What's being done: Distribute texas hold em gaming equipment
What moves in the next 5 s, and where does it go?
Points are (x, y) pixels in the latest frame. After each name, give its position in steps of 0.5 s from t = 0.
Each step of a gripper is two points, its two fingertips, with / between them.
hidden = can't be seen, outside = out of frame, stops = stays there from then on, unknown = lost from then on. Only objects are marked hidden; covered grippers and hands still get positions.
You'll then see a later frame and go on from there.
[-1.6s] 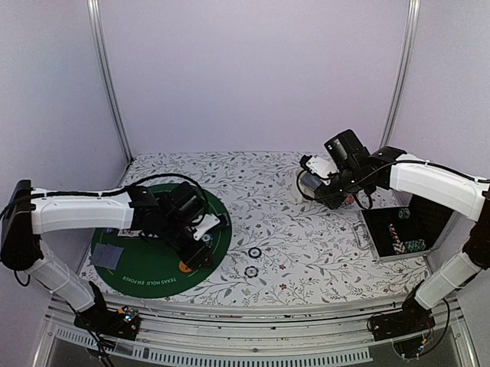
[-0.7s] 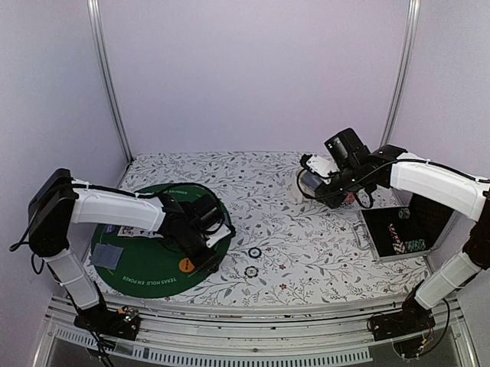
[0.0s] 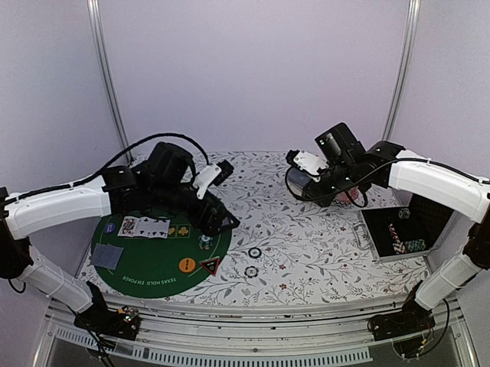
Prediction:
deck of blue-backed cards: (300, 180) (271, 191) (246, 200) (245, 201) (244, 200) (244, 200) (251, 198) (256, 198) stops
blue-backed playing card: (299, 180) (270, 190) (245, 199) (244, 199) (242, 198) (241, 197) (230, 186) (192, 196) (164, 210) (173, 217) (182, 225)
robot's left gripper: (219, 206)/(238, 224) (222, 179)/(237, 180) (225, 192)/(238, 193) (222, 191)/(234, 194) (220, 189)/(231, 192) (227, 191)/(227, 191) (219, 181)/(219, 181) (167, 169)/(167, 169) (155, 212)/(155, 212) (165, 218)/(165, 218) (172, 231)/(176, 220)
robot's right gripper: (304, 196)/(313, 184) (266, 208)/(272, 192) (251, 214)/(257, 197) (252, 213)/(257, 196) (253, 212)/(259, 195) (253, 211)/(259, 194) (261, 209)/(268, 193) (268, 209)/(275, 193) stops

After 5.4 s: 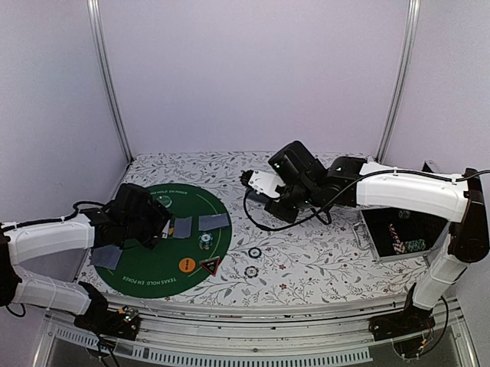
robot's left gripper: (161, 234)/(173, 213) (162, 215)/(173, 209) (173, 225)/(181, 222) (175, 228)/(180, 226) (177, 227)/(177, 227) (172, 226)/(172, 226) (170, 227)/(171, 226) (165, 207)/(174, 205) (220, 183)/(236, 181) (235, 193)/(247, 193) (234, 193)/(245, 195)
robot's right gripper: (268, 208)/(276, 193) (269, 208)/(276, 193) (270, 210)/(277, 195) (270, 210)/(277, 195) (271, 211)/(278, 196) (271, 211)/(278, 196) (271, 211)/(278, 196) (272, 212)/(279, 197) (264, 211)/(271, 195) (260, 213)/(267, 196) (260, 214)/(266, 197)

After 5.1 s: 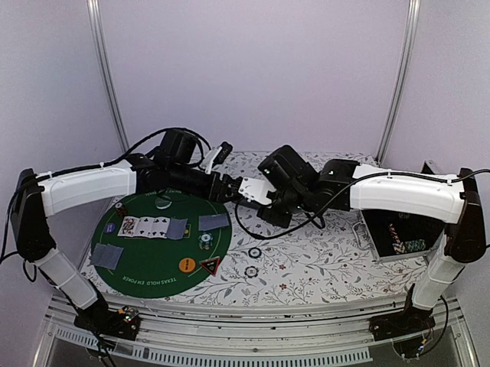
deck of blue-backed cards: (250, 201) (251, 201) (255, 202) (261, 202) (262, 204) stops
blue-backed playing card: (249, 200) (246, 198) (236, 189) (206, 176) (182, 204) (181, 198) (184, 210) (182, 225) (182, 236) stops
robot's left gripper: (232, 193)/(243, 194) (234, 191)/(241, 193) (232, 187)/(232, 187) (186, 167)/(186, 167) (168, 206)/(168, 206) (173, 198)/(173, 198) (181, 202)/(181, 202) (179, 216)/(179, 216) (183, 232)/(183, 232) (179, 235)/(184, 239) (181, 237)/(181, 237)
robot's right gripper: (260, 214)/(266, 197) (261, 213)/(267, 197) (263, 214)/(269, 198) (271, 215)/(277, 200) (272, 216)/(279, 202) stops

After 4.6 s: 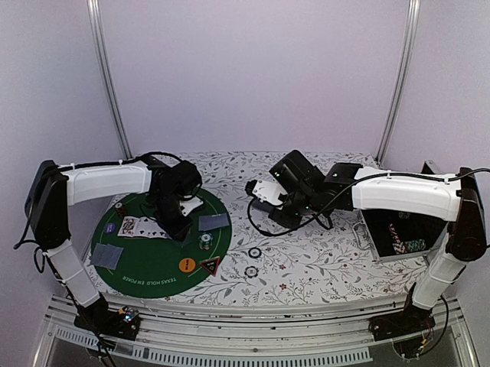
blue-backed playing card: (182, 237) (185, 235) (186, 223) (191, 221) (190, 223) (188, 229) (188, 229) (189, 228) stops
robot's left gripper: (178, 236)/(183, 240) (181, 232)/(181, 232) (182, 220)/(182, 220) (186, 218)/(186, 218) (187, 221)/(187, 221) (183, 227)/(183, 227) (183, 228)/(183, 228) (185, 226)/(185, 226) (188, 227)/(188, 227) (185, 223)/(186, 225) (187, 219)/(188, 223)

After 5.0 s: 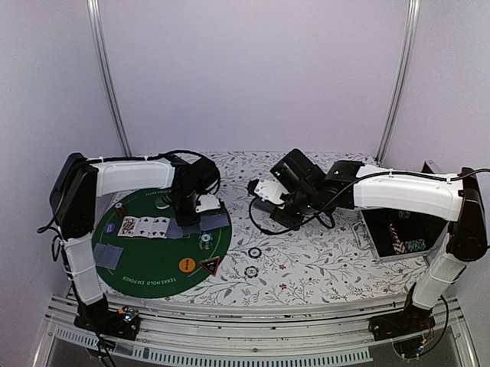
deck of blue-backed cards: (265, 205) (265, 206) (266, 206) (266, 206) (266, 206) (266, 206) (275, 223) (285, 240) (287, 247) stops
robot's left gripper: (186, 218)/(188, 223) (184, 211)/(186, 222) (186, 200)/(189, 214) (188, 202)/(202, 218) (187, 210)/(204, 222) (181, 214)/(198, 227) (184, 207)/(203, 219) (163, 185)/(185, 192) (154, 184)/(176, 190) (146, 177)/(169, 182) (105, 176)/(132, 172)
robot's right gripper: (275, 218)/(282, 203) (276, 218)/(283, 203) (276, 219)/(283, 204) (276, 219)/(283, 204) (276, 219)/(283, 204) (276, 219)/(283, 204) (276, 221)/(284, 206) (286, 254)/(296, 245) (282, 264)/(304, 248) (280, 227)/(304, 211) (372, 157)/(396, 161)

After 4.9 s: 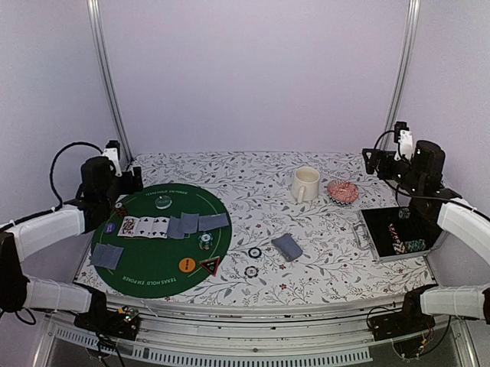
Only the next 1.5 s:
robot's left gripper: (112, 171)/(139, 169) (97, 193)/(122, 187) (105, 193)/(130, 190) (105, 191)/(130, 188)
robot's right gripper: (364, 150)/(389, 153) (386, 186)/(410, 193) (377, 193)/(401, 194) (373, 188)/(397, 187)

